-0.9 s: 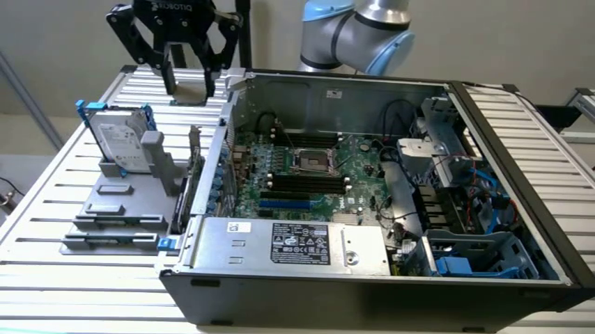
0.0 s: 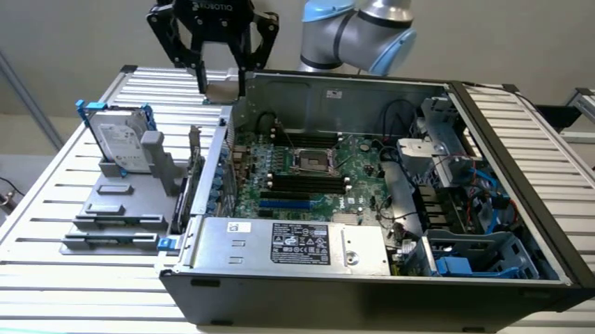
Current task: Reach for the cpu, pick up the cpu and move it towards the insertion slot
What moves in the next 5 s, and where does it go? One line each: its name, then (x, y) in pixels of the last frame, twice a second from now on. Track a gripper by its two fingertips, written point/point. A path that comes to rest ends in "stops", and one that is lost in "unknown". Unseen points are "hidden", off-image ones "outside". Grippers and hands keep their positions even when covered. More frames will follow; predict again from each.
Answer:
square silver CPU: (222, 92) (238, 91) (255, 90) (271, 89) (281, 85) (289, 80) (297, 75) (306, 72) (313, 70) (317, 71) (318, 74)
black robot gripper: (204, 92)/(242, 95) (220, 92)/(258, 94) (236, 91)/(274, 93) (252, 91)/(291, 93) (263, 87)/(300, 89) (271, 81)/(308, 84) (280, 76)/(314, 79) (289, 73)/(323, 76) (297, 72)/(330, 74) (301, 73)/(334, 75) (303, 75)/(334, 78)

